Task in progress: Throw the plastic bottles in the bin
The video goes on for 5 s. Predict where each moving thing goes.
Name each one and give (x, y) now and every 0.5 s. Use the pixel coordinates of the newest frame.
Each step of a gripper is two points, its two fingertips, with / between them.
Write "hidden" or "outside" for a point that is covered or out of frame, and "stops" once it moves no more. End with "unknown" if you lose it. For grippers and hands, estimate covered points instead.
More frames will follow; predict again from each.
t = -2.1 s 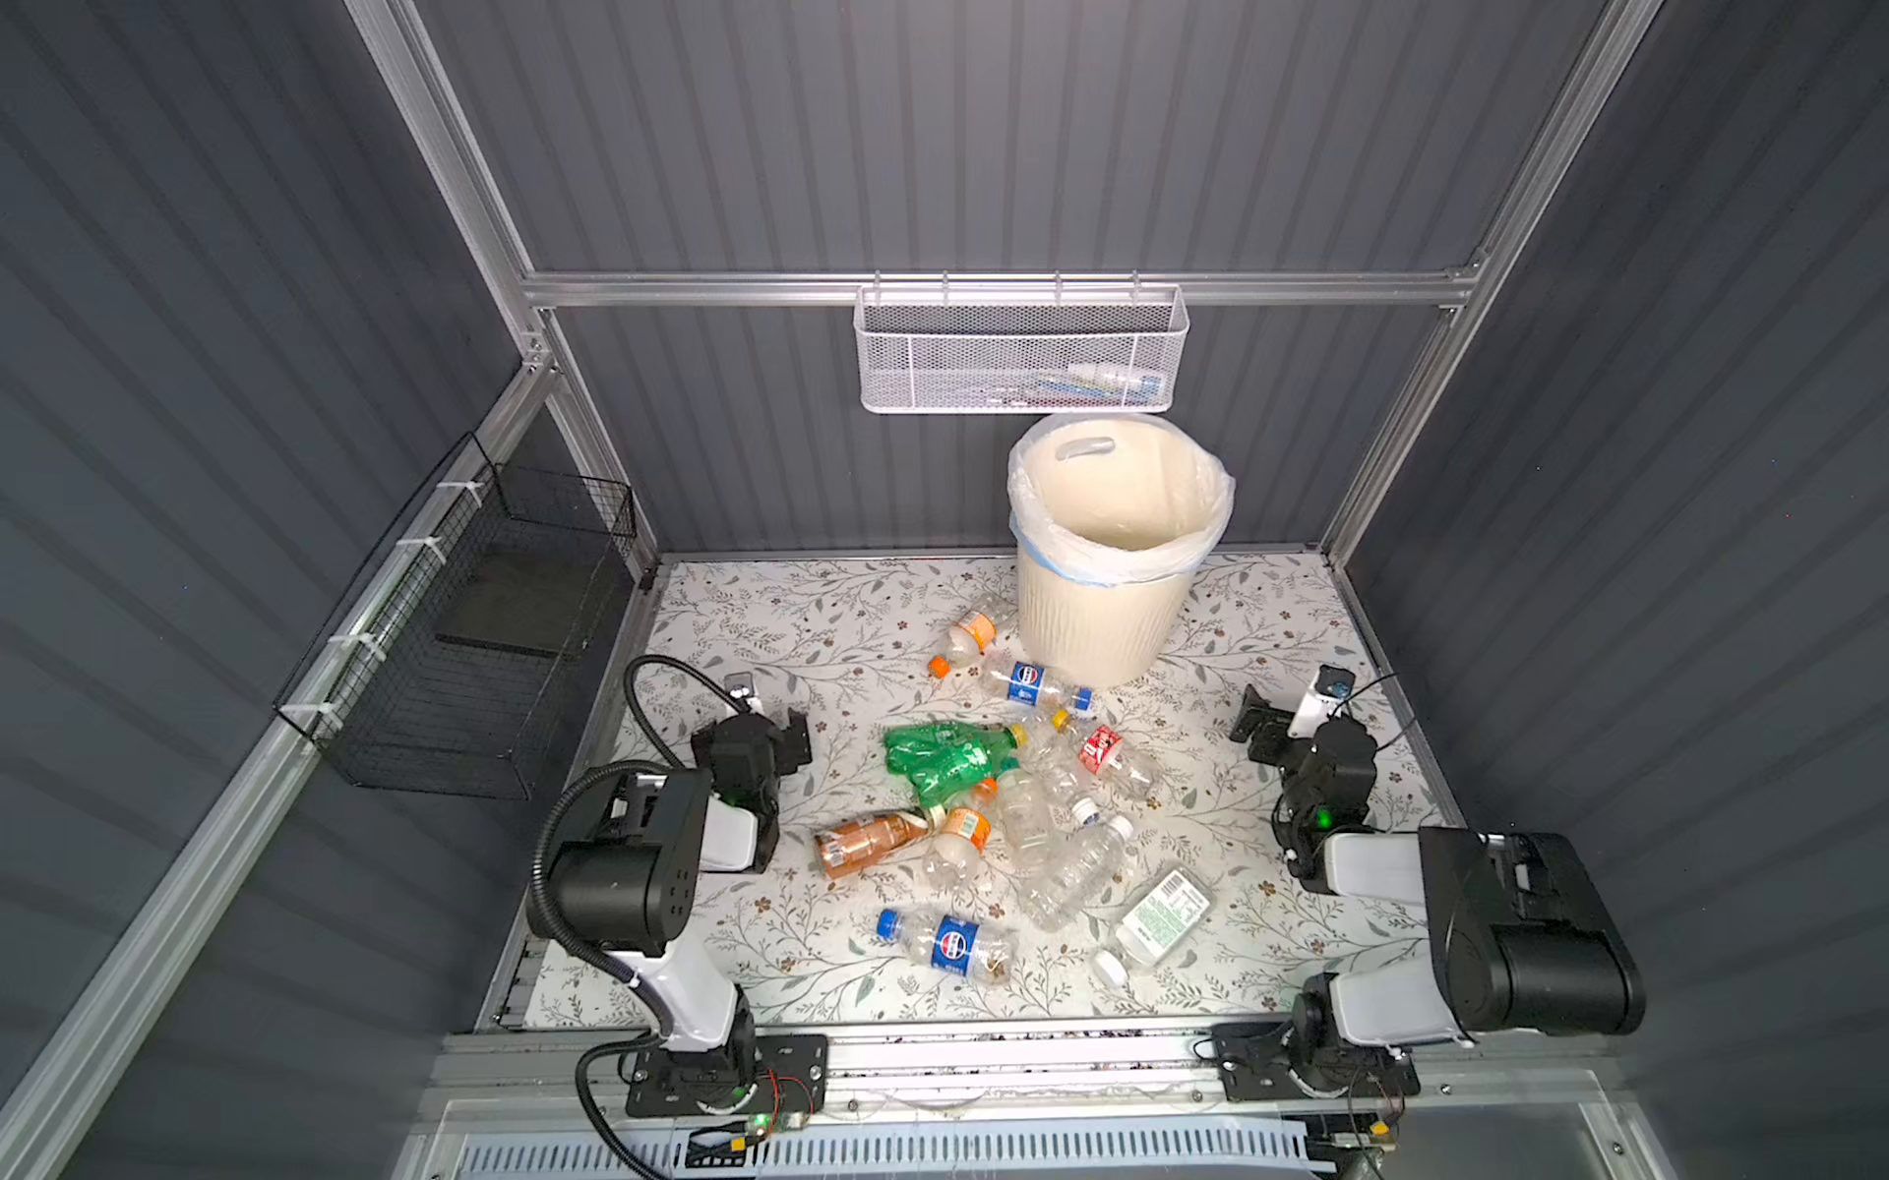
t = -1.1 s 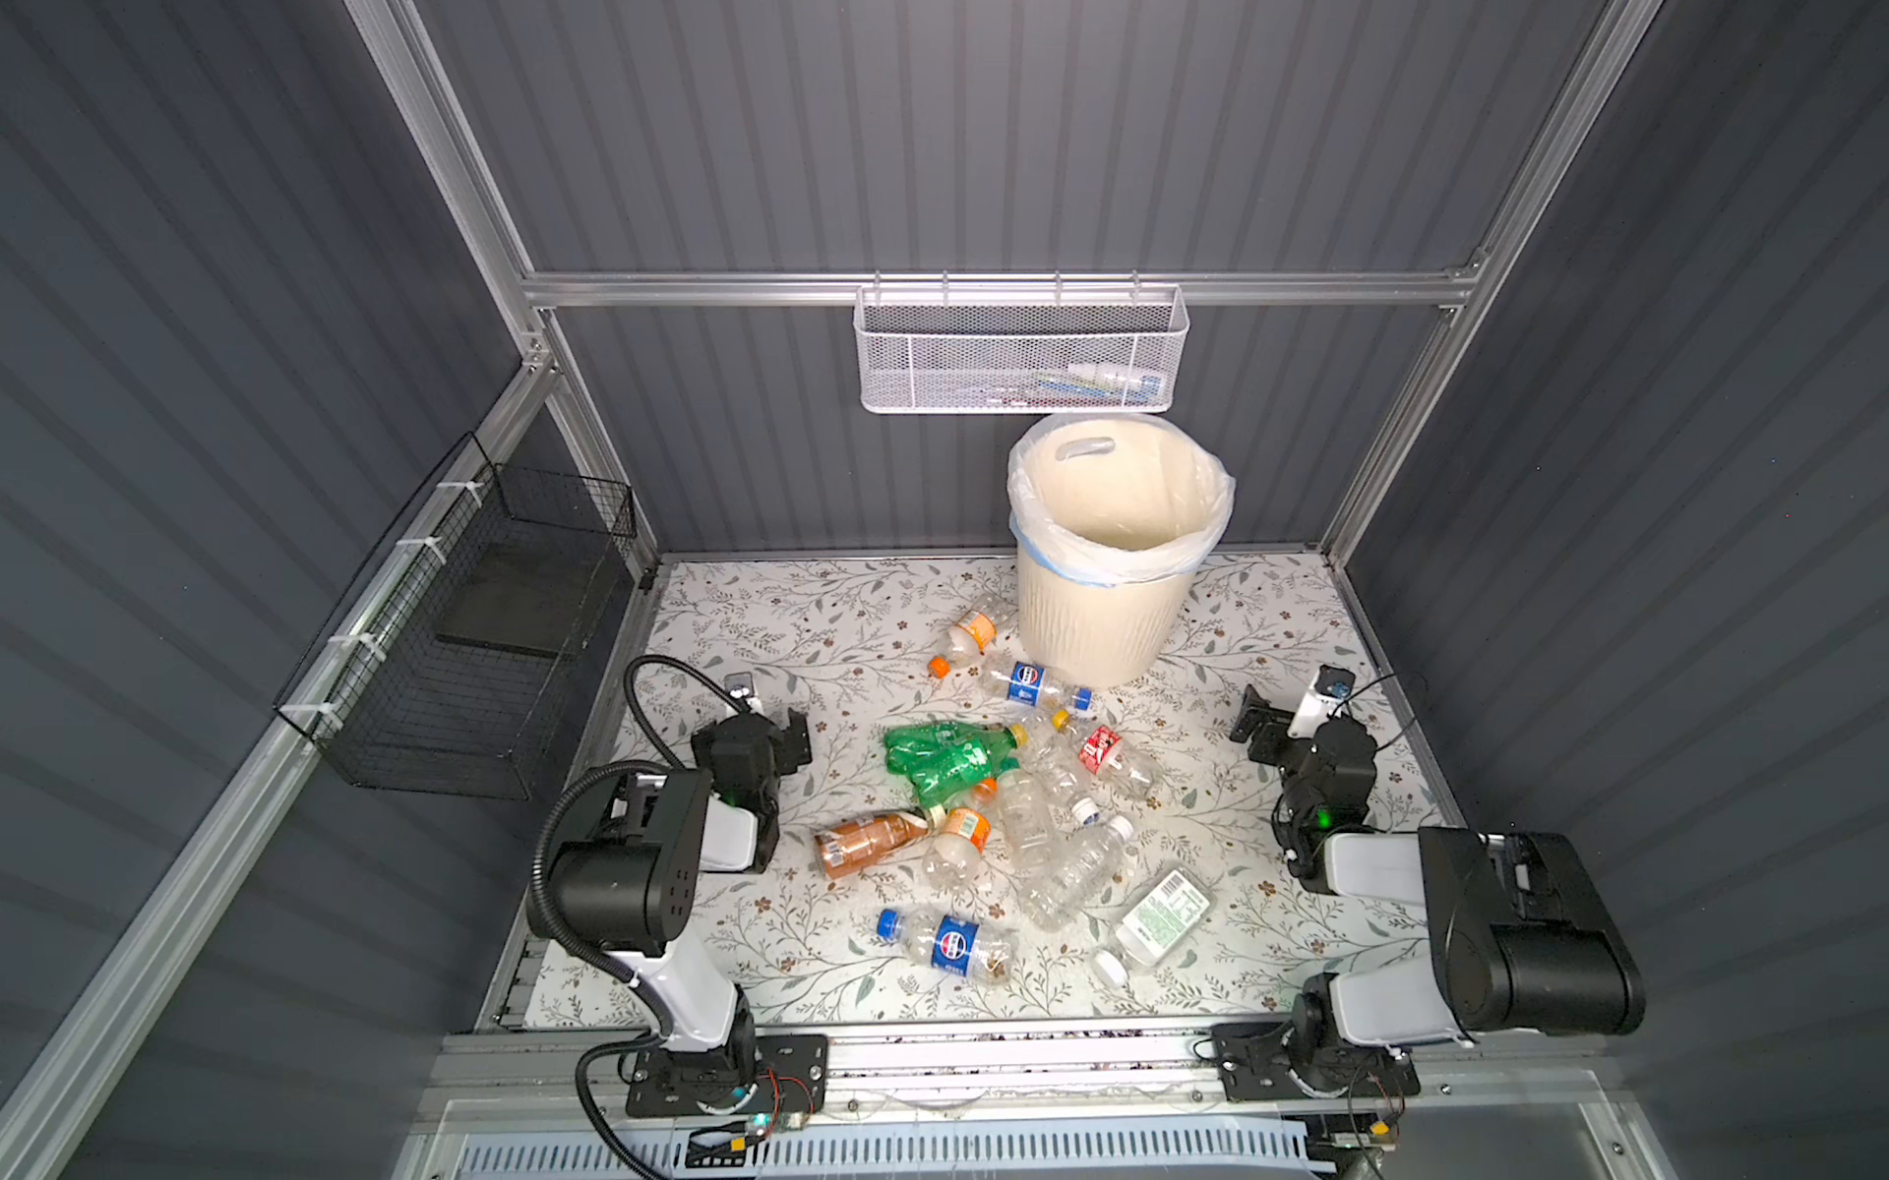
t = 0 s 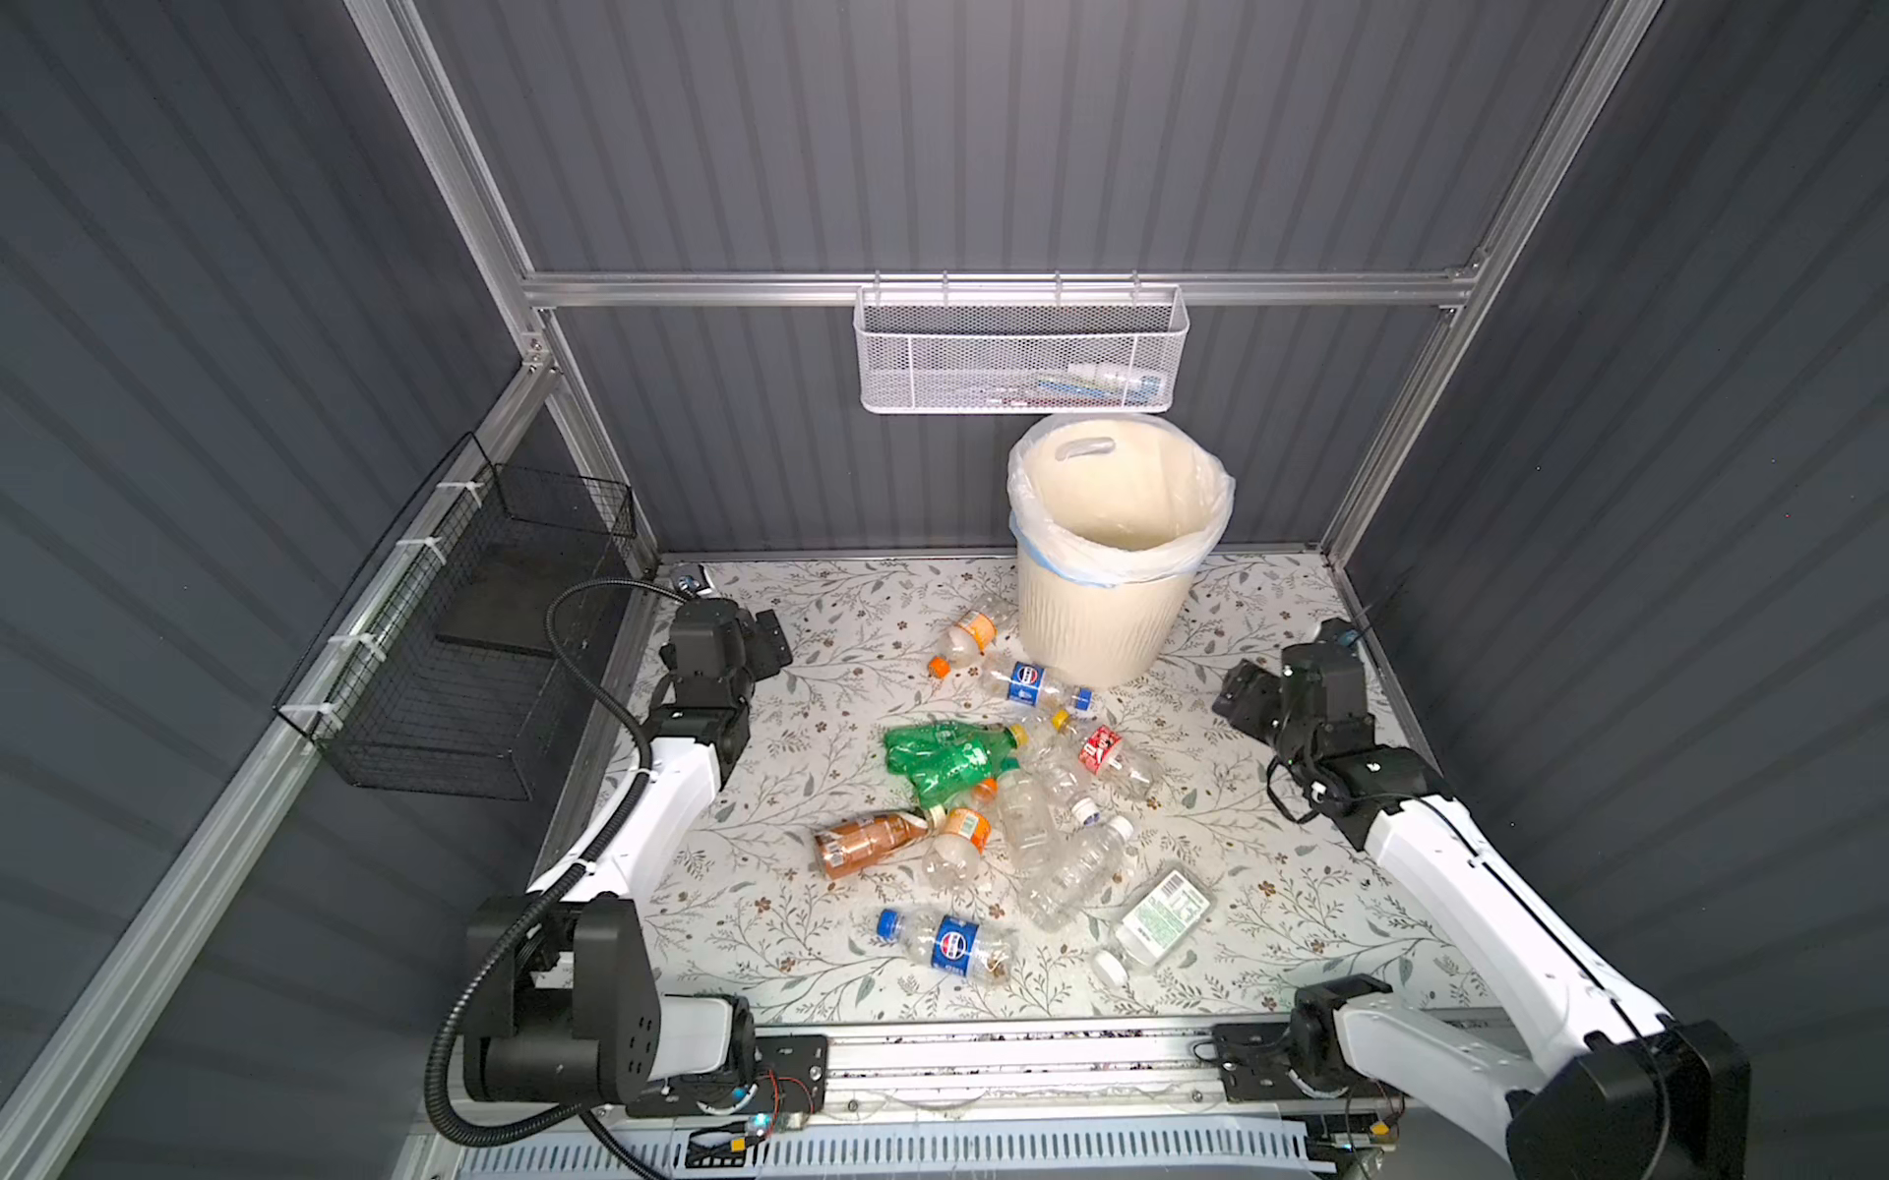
clear square bottle with white label: (1154, 923) (1154, 923) (1154, 923) (1165, 900) (1181, 866) (1263, 754) (1347, 548) (1358, 378) hidden hidden hidden
robot's left gripper: (702, 639)/(767, 618) (740, 672)/(800, 645) (746, 677)/(806, 647) (747, 681)/(807, 651) (761, 705)/(824, 681) (791, 691)/(857, 684) (826, 688)/(893, 703) (898, 738)/(955, 793) (918, 812)/(947, 892) (933, 868)/(939, 951) (937, 912)/(935, 991)
robot's right gripper: (1233, 671)/(1292, 701) (1164, 829)/(1225, 872) (1131, 878)/(1191, 928) (1127, 889)/(1174, 929) (1159, 840)/(1198, 877) (1245, 721)/(1285, 750) (1349, 595)/(1405, 607) (1179, 371)/(1248, 381) (1237, 450)/(1309, 468) (1262, 523)/(1330, 549) (1268, 538)/(1332, 566)

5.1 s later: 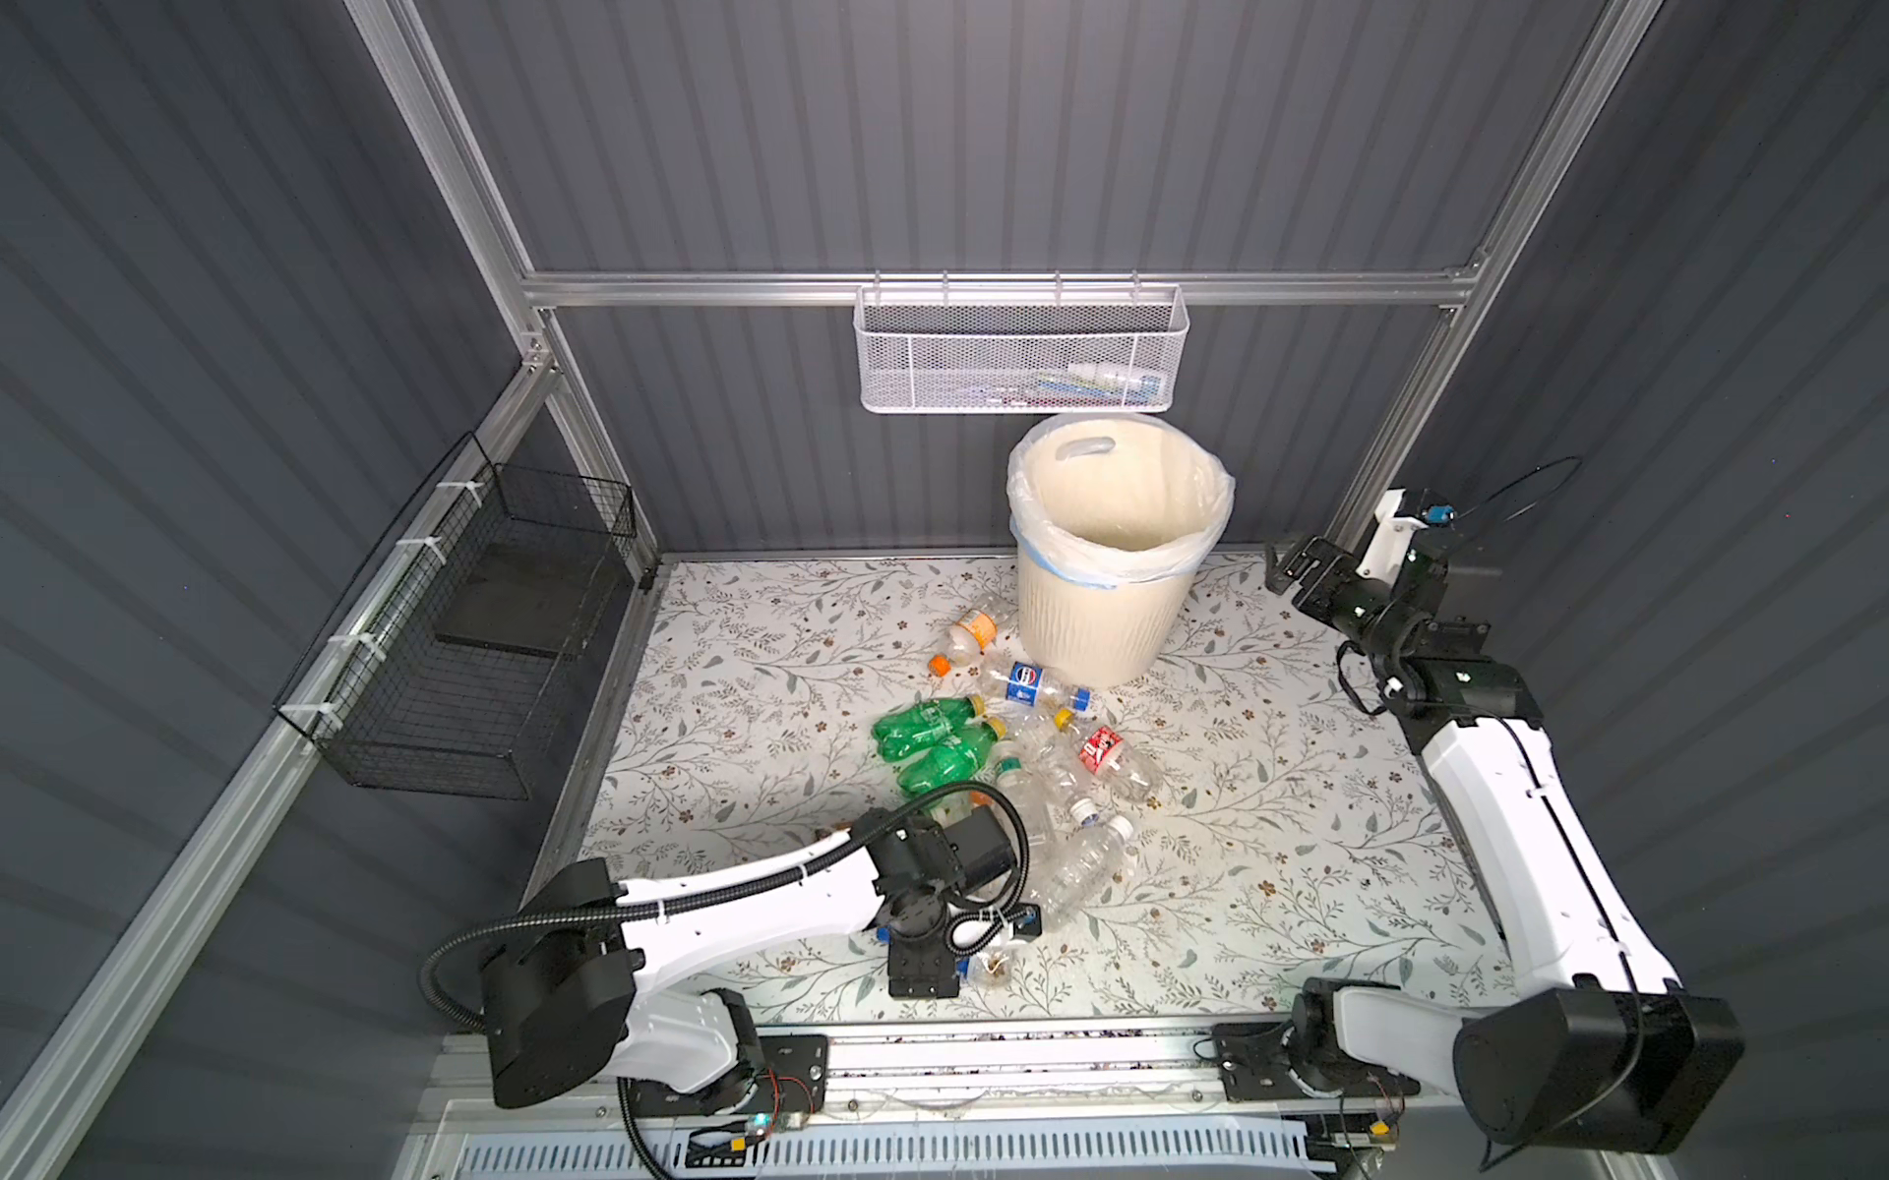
blue-label bottle: (948, 944) (944, 950) (944, 950) (978, 891) (987, 783) (983, 605) (1015, 481) hidden hidden hidden hidden
robot's left gripper: (937, 915)/(935, 991) (944, 927)/(944, 984) (946, 933)/(945, 982) (970, 894)/(978, 945) (976, 753)/(1009, 788) (949, 596)/(999, 630) (1073, 318)/(1151, 375) (973, 413)/(1055, 456) (869, 557)/(945, 571) (859, 596)/(932, 600) (844, 597)/(917, 597)
robot's right gripper: (1269, 541)/(1332, 571) (1280, 552)/(1339, 584) (1282, 553)/(1340, 586) (1269, 590)/(1323, 626) (1262, 616)/(1315, 653) (1257, 618)/(1308, 653) (1238, 613)/(1288, 646) (1176, 674)/(1232, 708) (1140, 798)/(1196, 852) (1078, 833)/(1129, 891) (1052, 840)/(1096, 890)

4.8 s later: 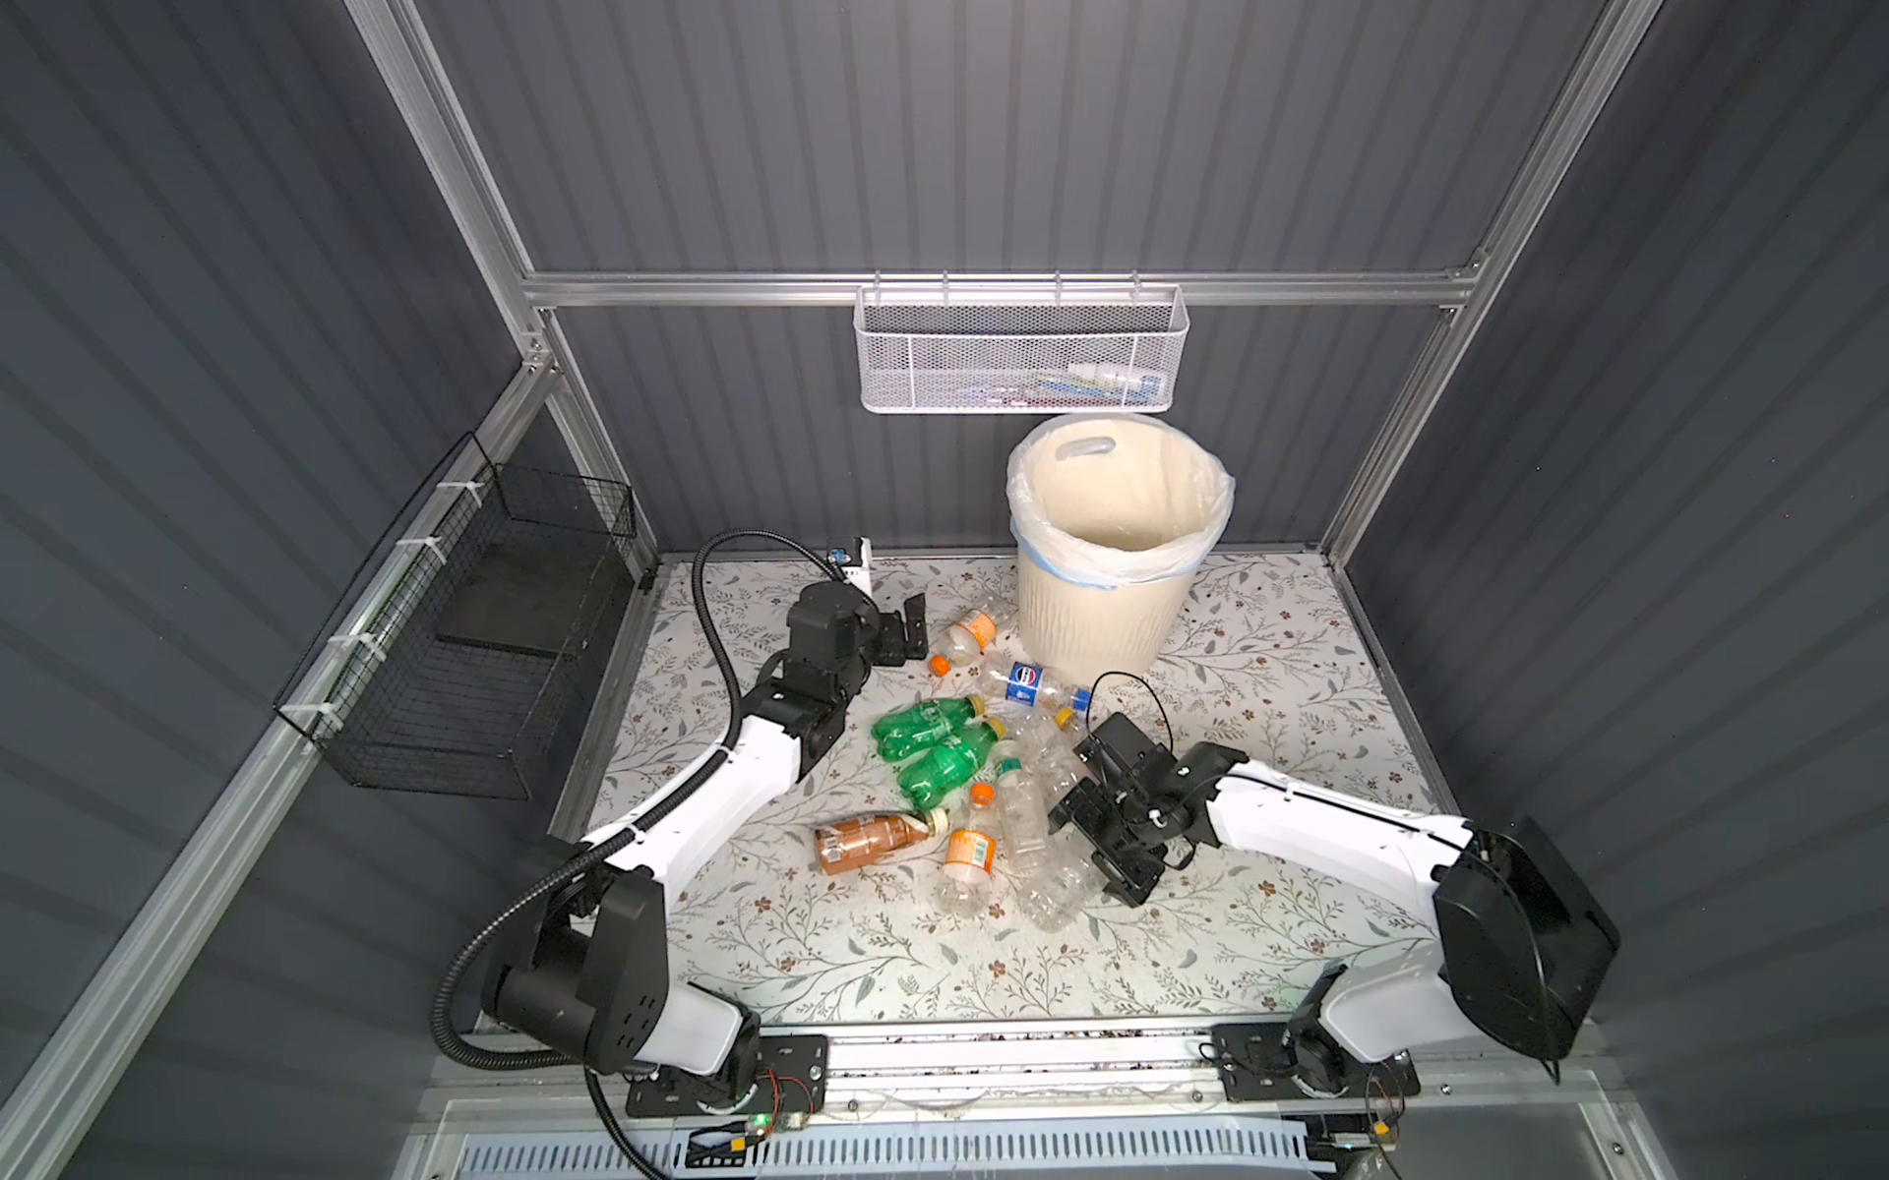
large clear bottle: (1074, 870) (1074, 873) (1086, 858) (1145, 814) (1255, 711) (1365, 608) (1189, 558) (1086, 519) hidden hidden hidden
robot's left gripper: (846, 597)/(919, 598) (842, 598)/(915, 598) (845, 603)/(917, 603) (842, 636)/(914, 640) (835, 651)/(909, 665) (833, 662)/(906, 686) (849, 680)/(914, 719) (834, 735)/(889, 788) (839, 758)/(886, 817) (846, 789)/(884, 852) (844, 809)/(875, 869)
robot's right gripper: (1054, 828)/(1102, 882) (1054, 847)/(1091, 891) (1065, 839)/(1097, 869) (1124, 786)/(1154, 812) (1215, 689)/(1249, 706) (1317, 613)/(1365, 618) (1155, 386)/(1236, 387) (1217, 452)/(1296, 466) (1249, 531)/(1319, 554) (1259, 574)/(1322, 603) (1267, 578)/(1327, 609)

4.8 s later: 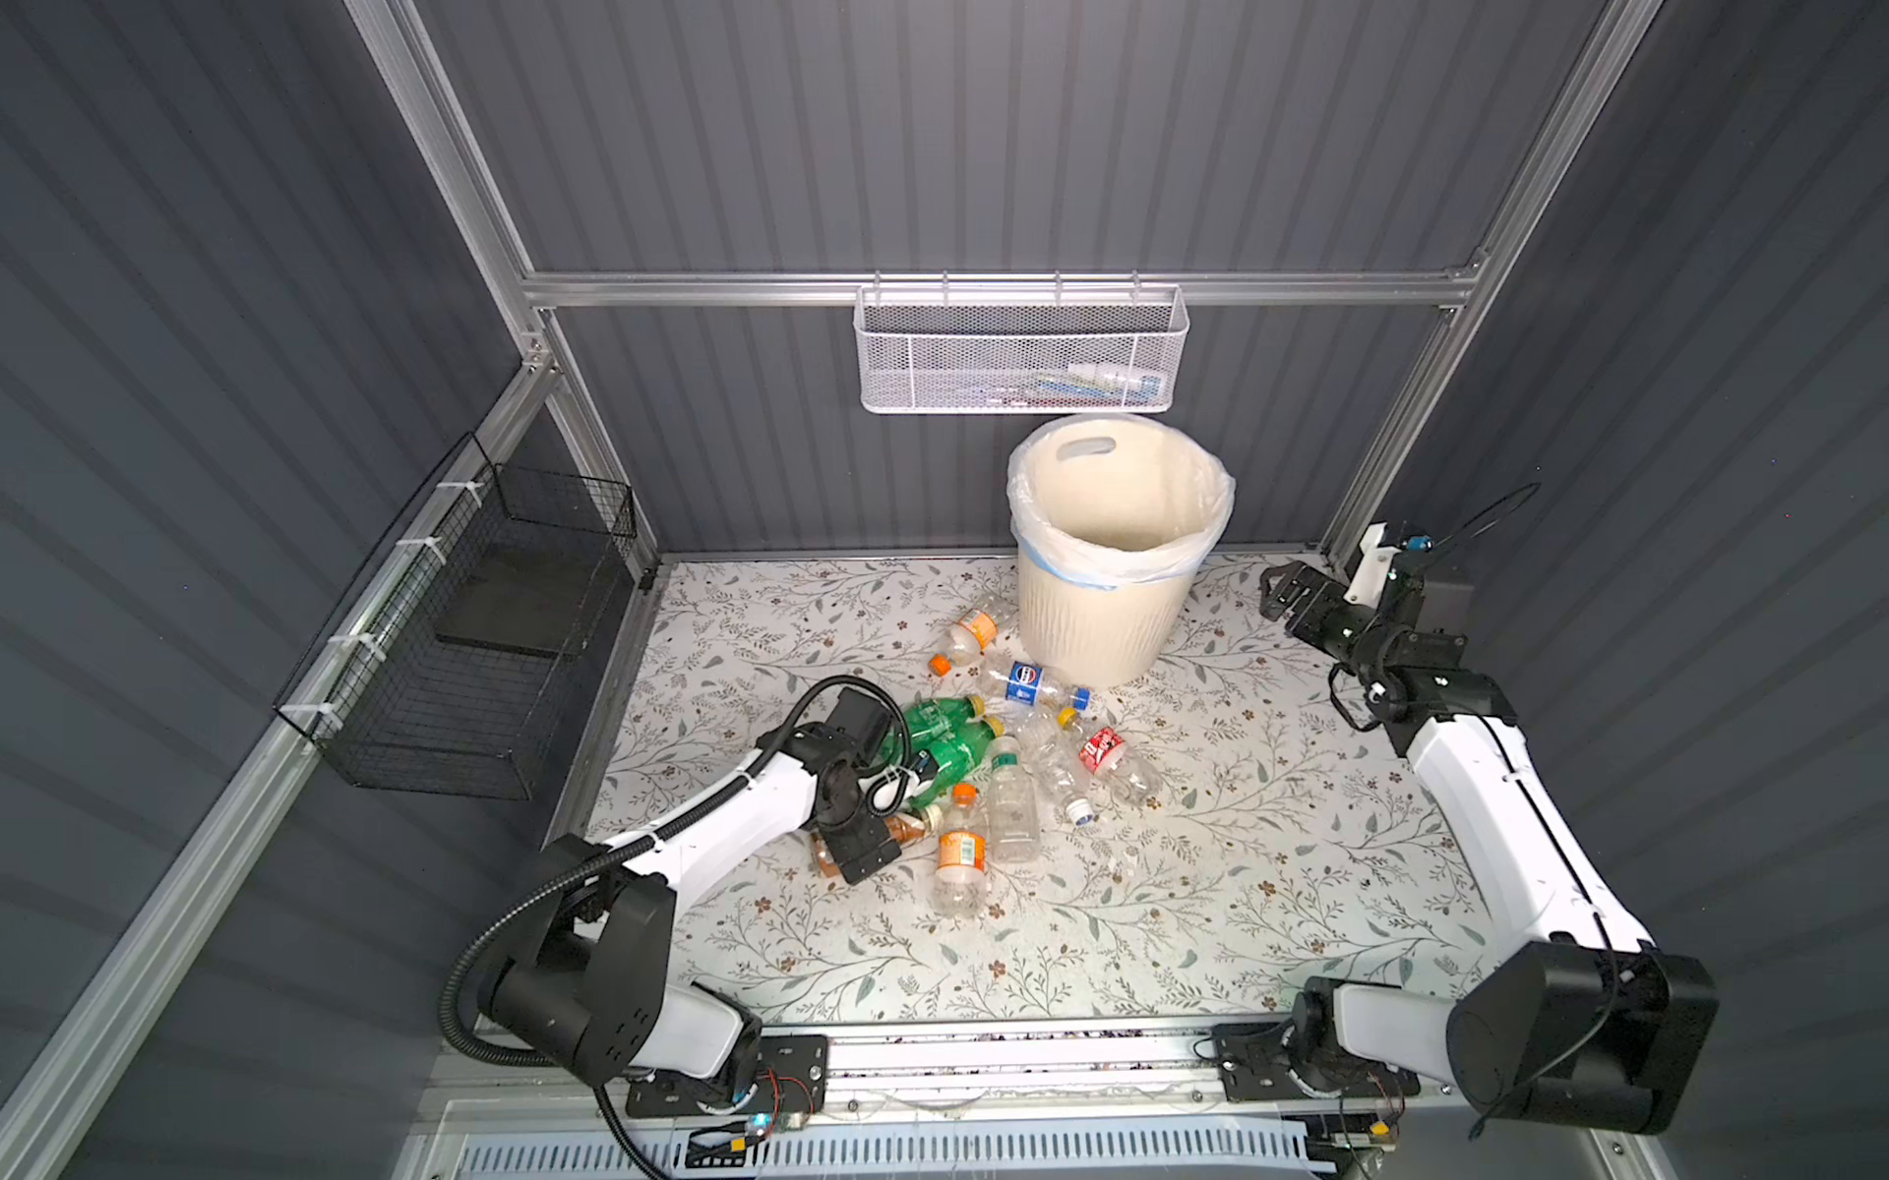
brown tea bottle: (871, 841) (870, 835) (868, 813) (865, 791) (888, 623) (915, 432) (1042, 496) hidden hidden hidden hidden
robot's left gripper: (846, 803)/(879, 865) (848, 824)/(870, 870) (843, 831)/(861, 870) (837, 789)/(863, 824) (844, 673)/(885, 699) (874, 504)/(927, 532) (1027, 359)/(1099, 397) (878, 408)/(962, 439) (821, 615)/(894, 632) (800, 630)/(876, 645) (802, 632)/(877, 647)
robot's right gripper: (1267, 573)/(1327, 604) (1265, 580)/(1322, 612) (1254, 596)/(1307, 628) (1234, 637)/(1283, 671) (1195, 668)/(1245, 698) (1200, 671)/(1254, 699) (1184, 676)/(1237, 704) (1156, 702)/(1213, 719) (1109, 737)/(1166, 735) (1086, 755)/(1143, 745) (1087, 763)/(1134, 753)

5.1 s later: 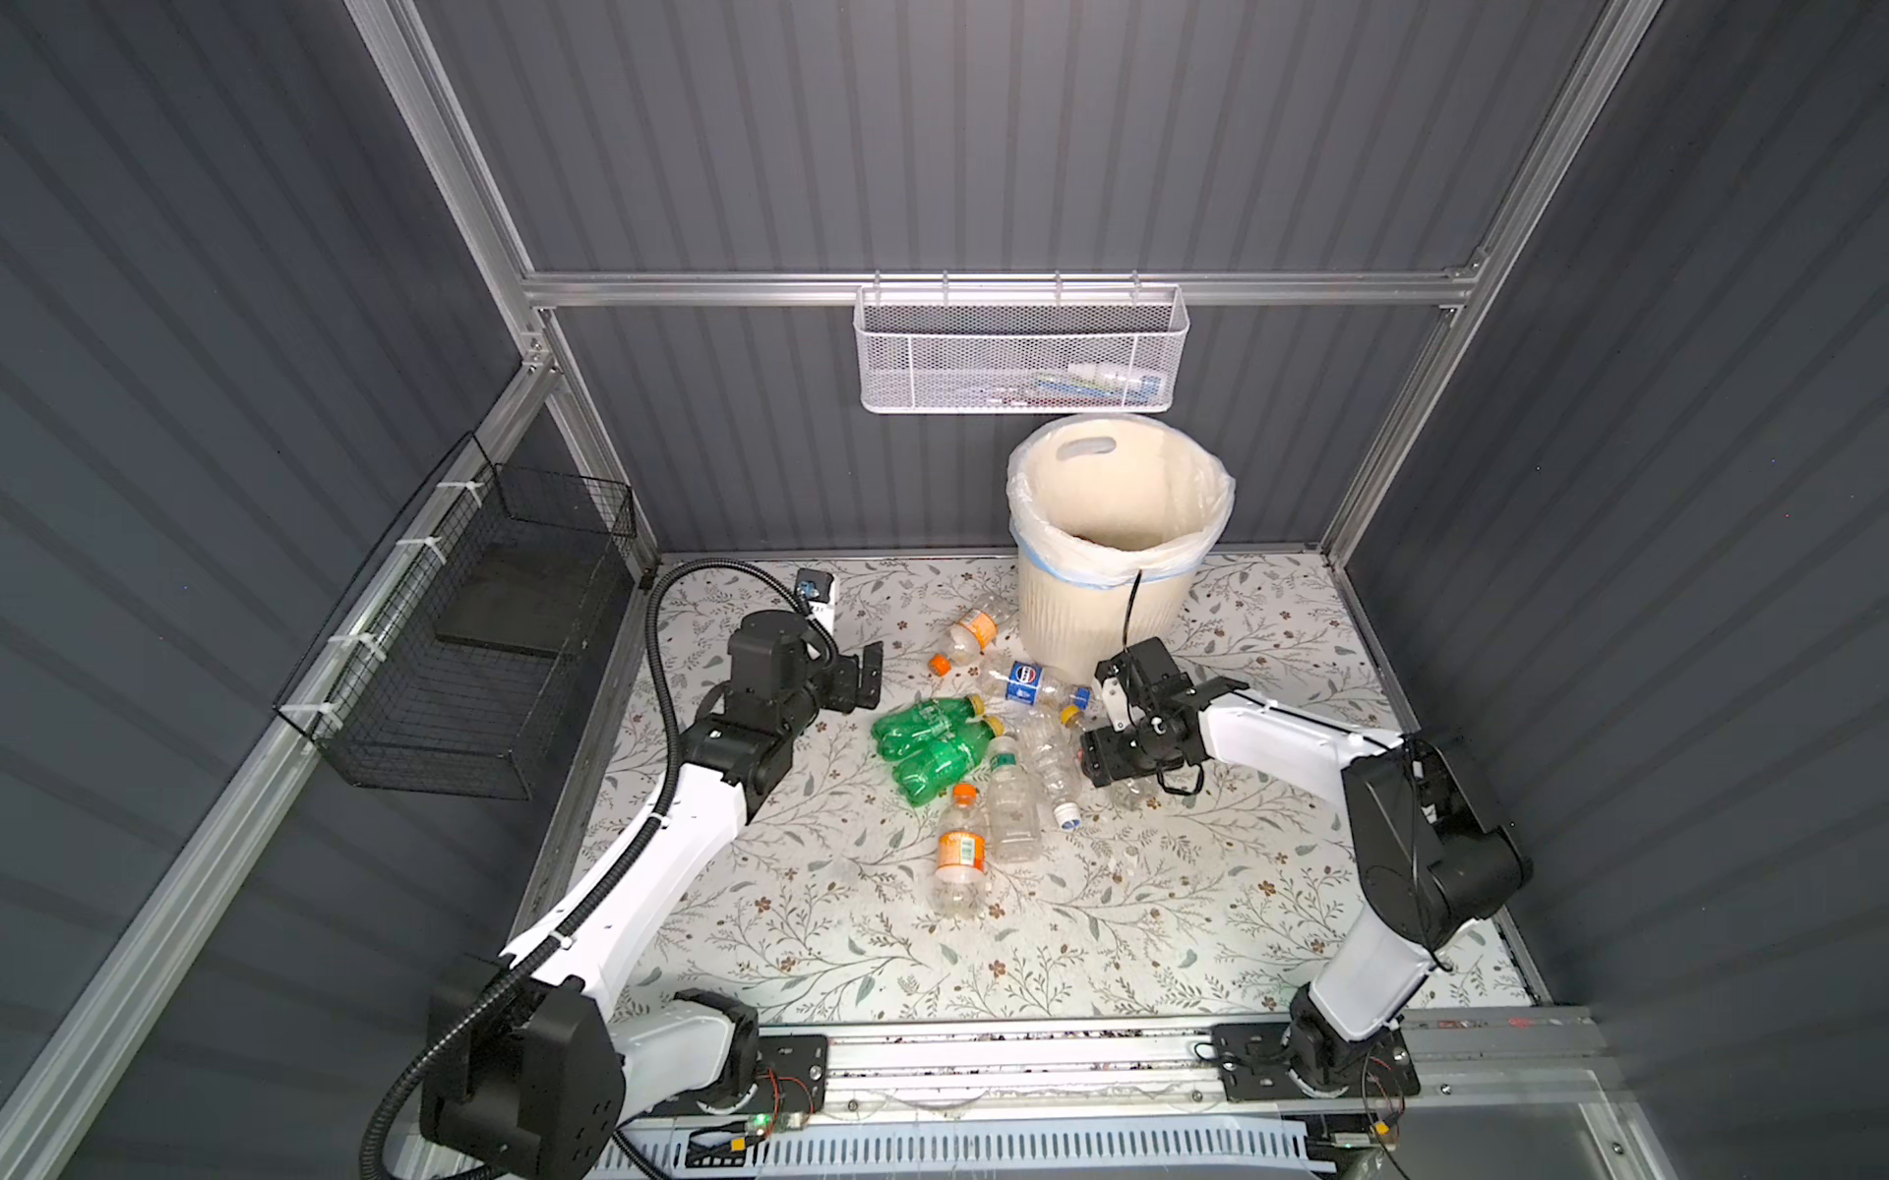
brown tea bottle: hidden hidden hidden hidden hidden hidden (1089, 522) (1122, 546) stops
red-label bottle with yellow cap: (1110, 755) (1113, 761) (1134, 753) (1208, 692) (1330, 614) (1256, 391) hidden hidden hidden hidden hidden
robot's left gripper: (802, 633)/(878, 647) (812, 647)/(885, 659) (815, 655)/(887, 666) (814, 661)/(886, 672) (825, 671)/(895, 685) (863, 701)/(931, 724) (875, 719)/(941, 744) (896, 739)/(957, 771) (919, 747)/(969, 778) stops
robot's right gripper: (1088, 765)/(1132, 755) (1098, 766)/(1134, 757) (1117, 768)/(1153, 761) (1194, 709)/(1232, 715) (1288, 631)/(1331, 634) (1250, 338)/(1323, 334) (1221, 456)/(1293, 468) (1248, 565)/(1310, 590) (1261, 596)/(1319, 627) stops

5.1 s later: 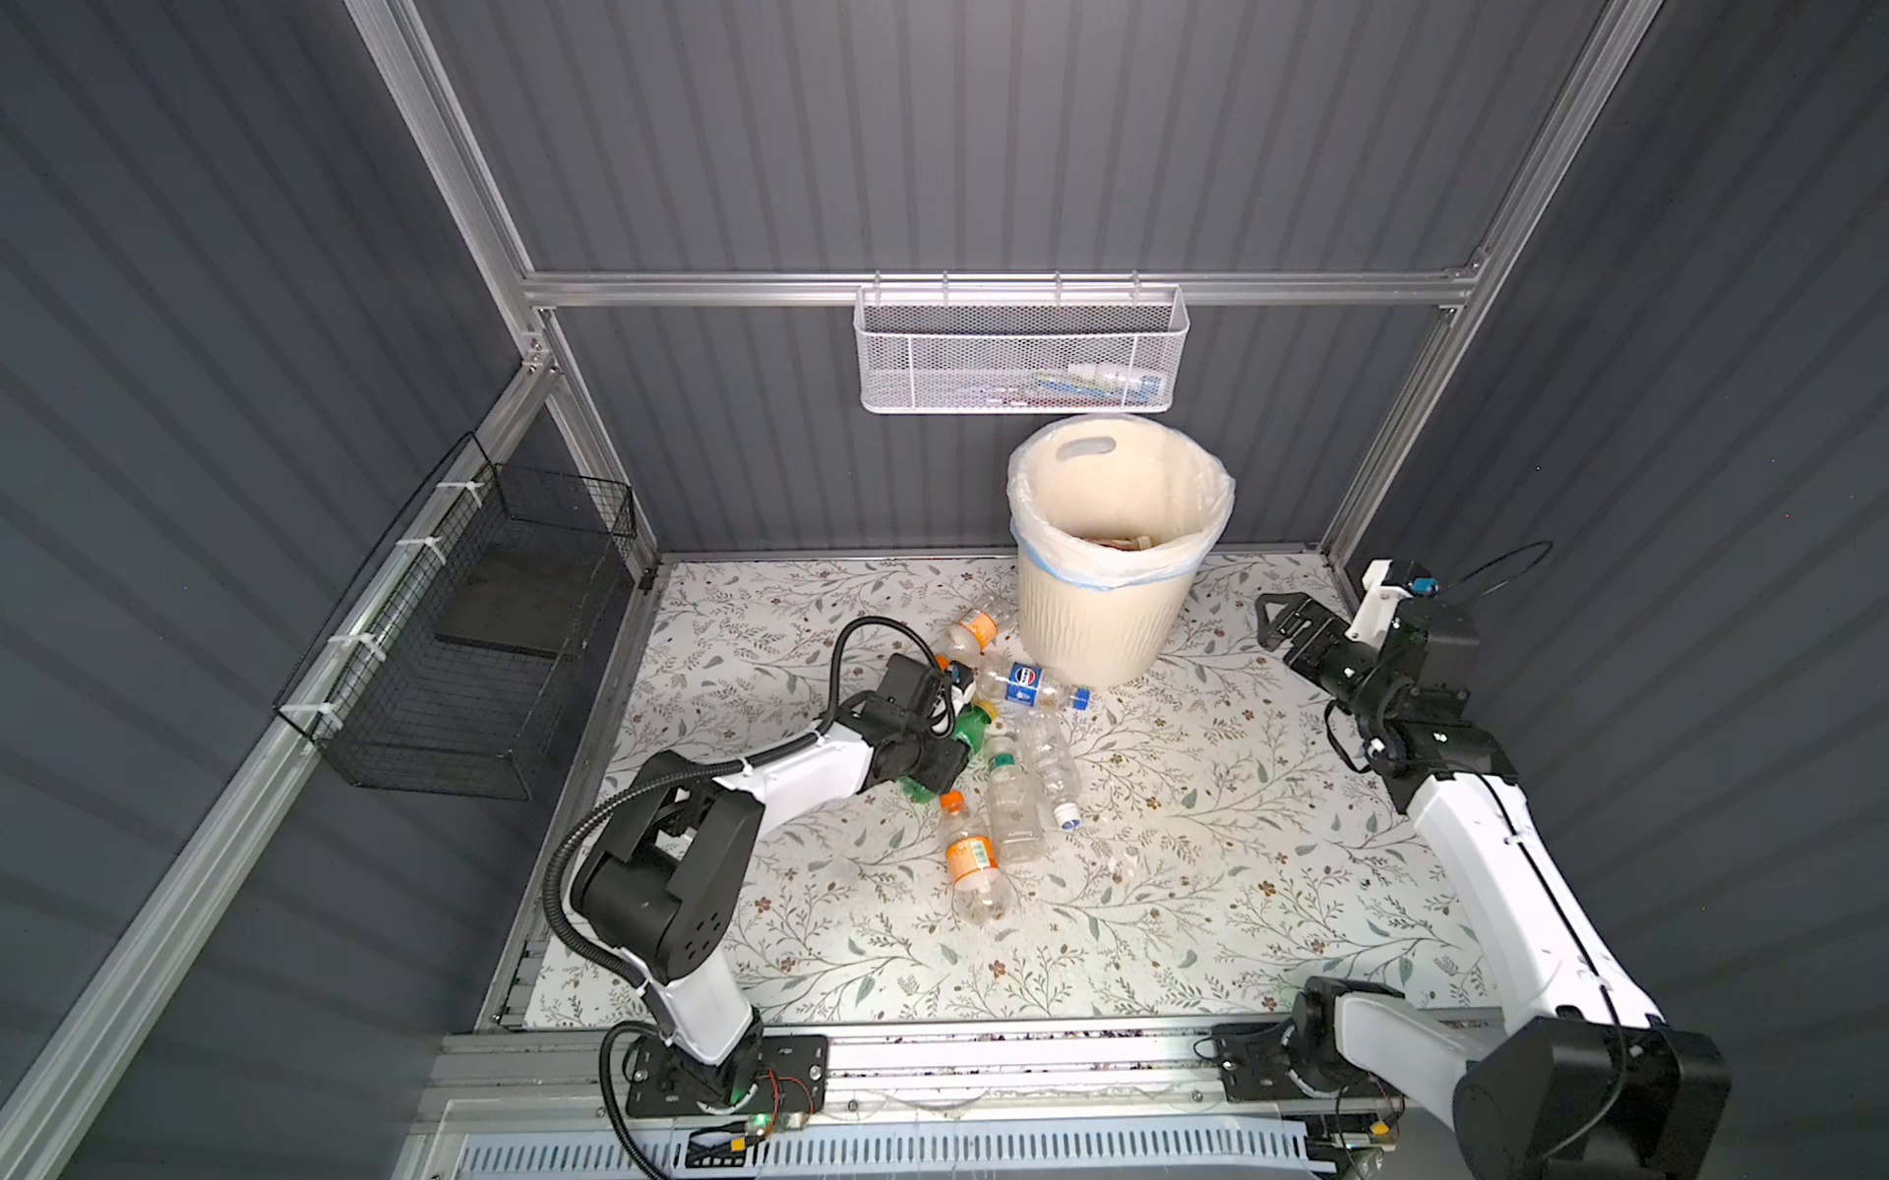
green bottle with yellow cap: (944, 752) (941, 711) (889, 669) (842, 602) (960, 395) (1083, 504) hidden hidden hidden hidden hidden
robot's left gripper: (932, 744)/(965, 765) (925, 703)/(962, 723) (866, 672)/(911, 688) (797, 627)/(856, 646) (953, 310)/(1036, 360) (953, 425)/(1027, 463) (824, 555)/(900, 574) (834, 680)/(898, 679) (911, 811)/(967, 799) (926, 847)/(975, 837) (925, 836)/(964, 828)
robot's right gripper: (1262, 600)/(1316, 632) (1258, 609)/(1311, 640) (1191, 654)/(1246, 679) (1155, 663)/(1211, 683) (1150, 659)/(1207, 678) (1129, 675)/(1185, 694) (1105, 701)/(1164, 710) (1063, 750)/(1122, 749) (1068, 734)/(1127, 738) (1083, 730)/(1141, 738) (1088, 729)/(1145, 739)

